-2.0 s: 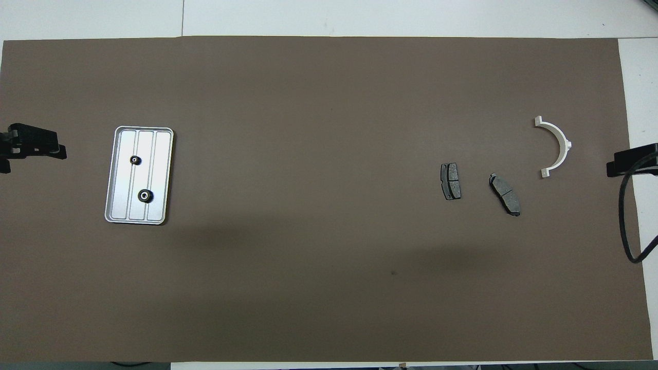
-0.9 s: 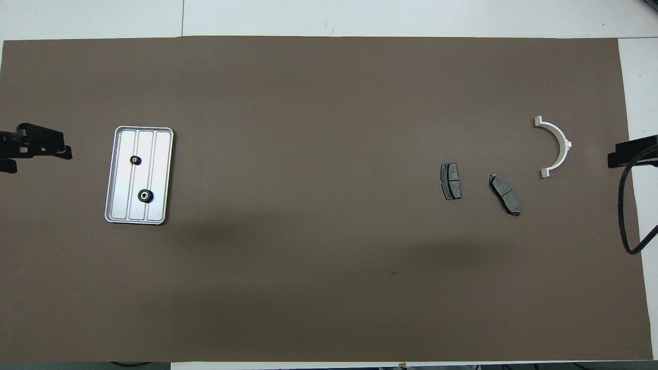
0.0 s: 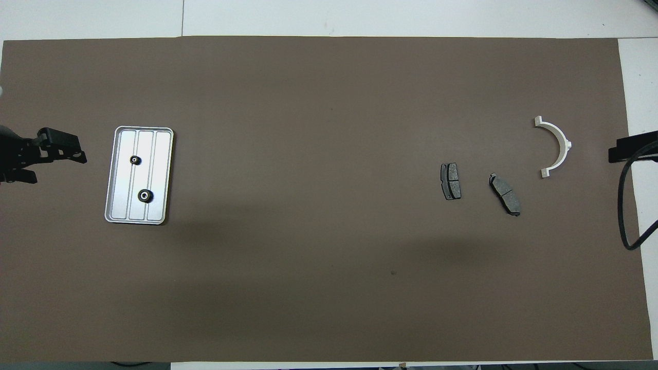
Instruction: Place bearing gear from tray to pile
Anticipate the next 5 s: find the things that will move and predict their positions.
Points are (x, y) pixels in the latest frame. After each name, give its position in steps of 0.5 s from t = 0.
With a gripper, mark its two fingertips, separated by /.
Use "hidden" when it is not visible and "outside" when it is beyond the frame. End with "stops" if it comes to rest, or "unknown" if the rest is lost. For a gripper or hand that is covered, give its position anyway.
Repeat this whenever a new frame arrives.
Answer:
larger black bearing gear: (145, 195) (145, 195) (145, 195) (145, 195) (145, 195) (145, 195) (145, 195) (145, 195) (145, 195) (146, 190) (150, 178)
robot's left gripper: (81, 157)/(34, 177) (119, 168)/(79, 187) (137, 181)/(100, 197) (143, 184)/(112, 196) (152, 187)/(121, 199) (151, 187)/(123, 198) (151, 187)/(126, 196) (150, 188)/(129, 196) (148, 190)/(135, 195) (151, 185)/(138, 189) (169, 163)/(155, 170)
robot's right gripper: outside/(615, 155) outside/(617, 156) outside/(629, 163) outside/(631, 166) outside/(631, 166) outside/(625, 166) outside/(627, 163) outside/(638, 163) stops

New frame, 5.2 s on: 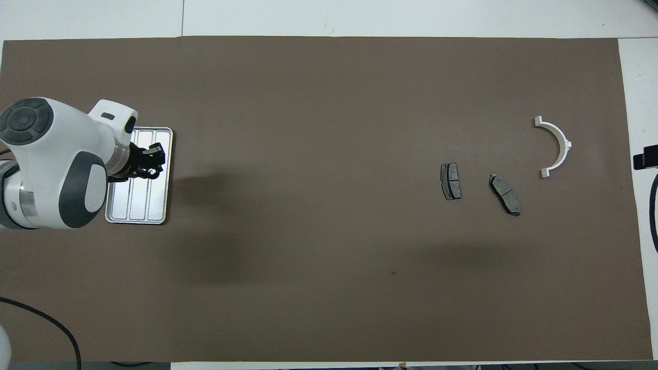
larger black bearing gear: (153, 171) hidden hidden hidden hidden hidden hidden (304, 177) (304, 177) (304, 177) hidden
robot's left gripper: (189, 160)/(177, 168) (255, 158)/(244, 168) (289, 157)/(279, 167) (304, 163)/(295, 172) (308, 169)/(299, 179) (307, 170)/(298, 179) (309, 157)/(285, 182) (262, 130)/(239, 161) (194, 115)/(168, 146) (160, 109)/(136, 141) (132, 129)/(99, 150)
robot's right gripper: outside/(640, 161) outside/(636, 155) outside/(624, 141) outside/(605, 127) (643, 105)/(588, 108) (634, 106)/(580, 110) (616, 98)/(564, 103) (594, 94)/(543, 98) (485, 95)/(438, 99) (392, 117)/(351, 125) (338, 147)/(300, 155)

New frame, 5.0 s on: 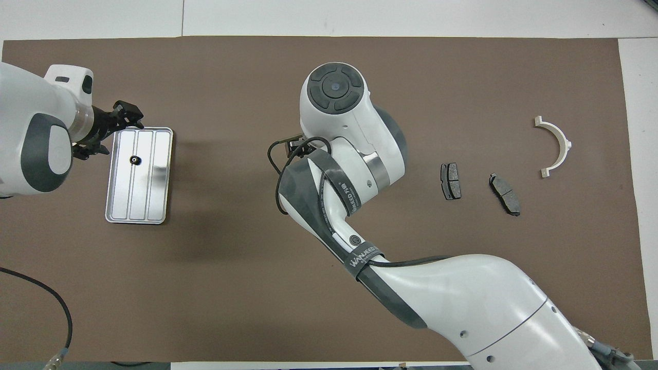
robot's left gripper: (129, 131)/(95, 151) (121, 149)/(90, 158) (134, 151)/(108, 158) (142, 150)/(117, 157) (145, 155)/(124, 161) stops
robot's right gripper: (336, 148)/(298, 156) (317, 161)/(280, 168) (327, 165)/(292, 171) (329, 169)/(294, 175) (327, 172)/(292, 178) (326, 175)/(291, 181) (325, 177)/(291, 183) (320, 179)/(292, 183) (314, 179)/(292, 182) (314, 179)/(292, 182) (315, 177)/(297, 179)

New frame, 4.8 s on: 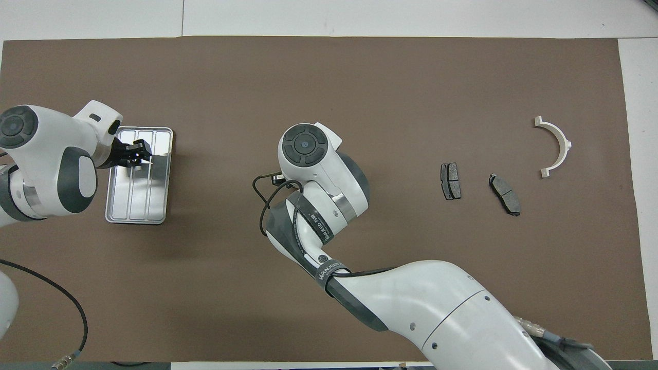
smaller black bearing gear: (136, 160) (136, 160) (136, 160) (136, 160) (174, 156) (260, 153) hidden hidden hidden (301, 162) (301, 162)
robot's left gripper: (145, 155)/(124, 161) (144, 155)/(126, 160) (142, 155)/(128, 159) (141, 156)/(132, 158) (176, 143)/(168, 148) (263, 147)/(256, 154) (302, 160)/(296, 166) (303, 158)/(296, 164) (303, 157)/(296, 163) (306, 150)/(287, 167) (251, 117)/(223, 146)
robot's right gripper: (316, 178)/(294, 181) (313, 176)/(300, 178) (317, 172)/(304, 174) (372, 132)/(358, 132) (494, 99)/(479, 100) (521, 114)/(507, 115) (517, 132)/(504, 133) (513, 140)/(501, 142) (512, 143)/(499, 145) (512, 143)/(498, 145) (520, 139)/(492, 143)

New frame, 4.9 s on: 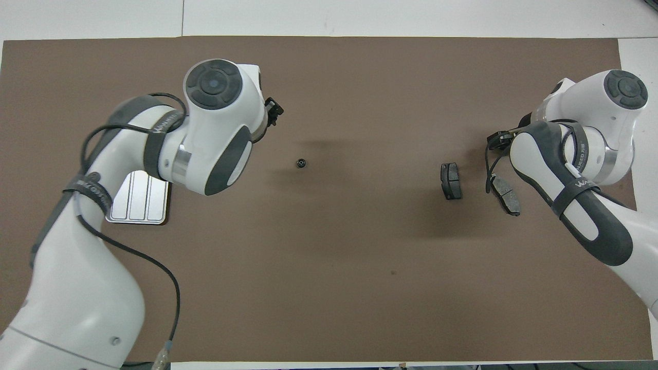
robot's left gripper: (271, 123)/(244, 150) (166, 121)/(126, 152) (67, 153)/(14, 181) (47, 173)/outside (66, 158)/(12, 175) (72, 158)/(19, 174) (77, 158)/(23, 173) stops
robot's right gripper: (519, 141)/(492, 145) (521, 113)/(491, 119) (479, 84)/(446, 94) (384, 101)/(353, 112) (323, 137)/(295, 149) (312, 148)/(287, 158) (309, 148)/(285, 158) (312, 146)/(288, 155) (314, 150)/(291, 160) (313, 152)/(290, 162) (312, 157)/(289, 166)

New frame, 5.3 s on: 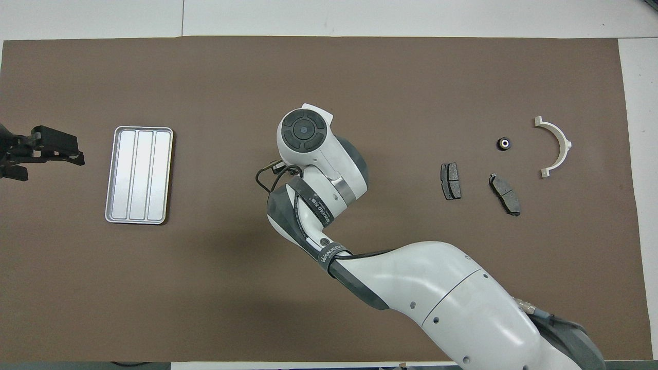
robot's right gripper: (311, 158)/(290, 167) (306, 162)/(297, 165) (320, 148)/(311, 151) (382, 110)/(372, 112) (443, 102)/(433, 104) (454, 126)/(445, 128) (472, 141)/(463, 142) (468, 146)/(459, 148) (474, 146)/(455, 150) (487, 142)/(455, 150) (519, 129)/(481, 137)

